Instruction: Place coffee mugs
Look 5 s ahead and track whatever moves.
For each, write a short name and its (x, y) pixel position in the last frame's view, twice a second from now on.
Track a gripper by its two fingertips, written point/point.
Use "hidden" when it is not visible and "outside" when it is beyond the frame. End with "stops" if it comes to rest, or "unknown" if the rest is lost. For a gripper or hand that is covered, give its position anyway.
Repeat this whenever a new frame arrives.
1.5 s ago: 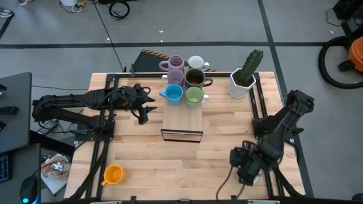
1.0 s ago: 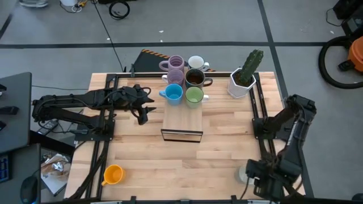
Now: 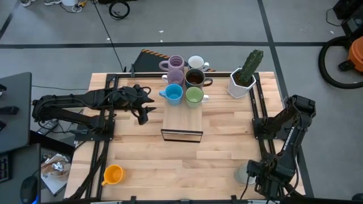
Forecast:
pale blue-grey mug with white interior: (246, 175) (241, 171) (236, 167) (230, 160) (224, 151) (222, 140) (221, 130) (217, 120) (206, 117) (196, 116) (195, 114)
robot's left gripper: (155, 101)/(156, 108) (155, 101)/(156, 108) (155, 101)/(156, 108) (155, 103)/(157, 110) (155, 104)/(157, 110) (155, 108)/(156, 115) stops
robot's right gripper: (260, 178)/(262, 170) (253, 178)/(254, 172) (248, 174)/(249, 171) (240, 165)/(240, 162) (235, 153)/(235, 150) (234, 149)/(234, 146) (233, 137)/(233, 135) (227, 124)/(228, 121) (216, 120)/(216, 117) (207, 118)/(207, 115) (205, 116)/(205, 113)

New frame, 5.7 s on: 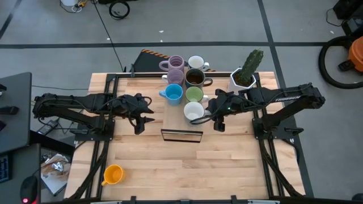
yellow mug: (114, 175) (114, 175) (114, 175) (114, 175) (114, 175) (114, 175) (115, 175) (120, 173) (128, 168) (132, 165) (132, 165)
robot's left gripper: (154, 113)/(155, 119) (142, 136)/(142, 142) (132, 154)/(132, 161) (121, 163)/(123, 169) (115, 160)/(118, 166) (114, 161)/(114, 169) (115, 161)/(115, 169) (122, 162)/(122, 164) (136, 158)/(135, 160) (139, 154)/(137, 160) (136, 151)/(136, 160)
robot's right gripper: (206, 117)/(206, 110) (211, 115)/(211, 106) (221, 118)/(222, 109) (221, 125)/(223, 115) (219, 126)/(221, 118) (220, 125)/(221, 117) (220, 126)/(221, 117) (219, 126)/(220, 117) (219, 127)/(220, 118) stops

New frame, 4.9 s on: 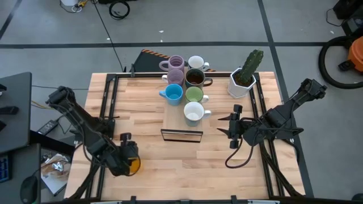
yellow mug: (132, 165) (132, 164) (132, 164) (132, 164) (132, 164) (132, 164) (132, 163) (132, 159) (132, 154) (135, 142) (140, 129)
robot's left gripper: (137, 151)/(137, 160) (122, 163)/(124, 170) (112, 168)/(115, 174) (115, 175)/(118, 181) (117, 170)/(119, 179) (120, 168)/(122, 177) (127, 165)/(129, 172) (129, 165)/(130, 167) (125, 159)/(126, 161) (128, 144)/(129, 147) (131, 132)/(131, 135)
robot's right gripper: (217, 128)/(218, 120) (218, 128)/(219, 120) (218, 128)/(218, 120) (217, 127)/(217, 118) (216, 128)/(216, 119) (215, 128)/(216, 119) (215, 128)/(216, 119) (215, 128)/(216, 119) (215, 129)/(216, 120) (218, 133)/(218, 125) (222, 141)/(222, 133)

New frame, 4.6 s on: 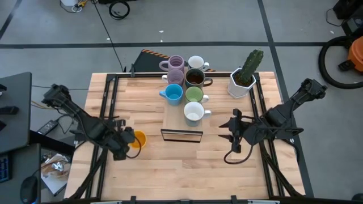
yellow mug: (136, 139) (141, 127) (154, 115) (168, 114) (172, 115) stops
robot's left gripper: (129, 141)/(129, 144) (133, 129)/(133, 131) (145, 111)/(145, 113) (160, 112)/(160, 115) (164, 114)/(164, 116) (166, 113)/(166, 117) (163, 110)/(162, 118) (157, 108)/(157, 114) (154, 106)/(155, 113) (146, 106)/(147, 112) (141, 111)/(141, 117)
robot's right gripper: (219, 135)/(219, 127) (222, 141)/(223, 133) (222, 140)/(223, 132) (222, 140)/(223, 132) (222, 140)/(223, 132) (222, 140)/(223, 132) (223, 136)/(224, 128) (226, 126)/(227, 121) (229, 114)/(230, 109) (236, 106)/(237, 101) (231, 106)/(233, 102)

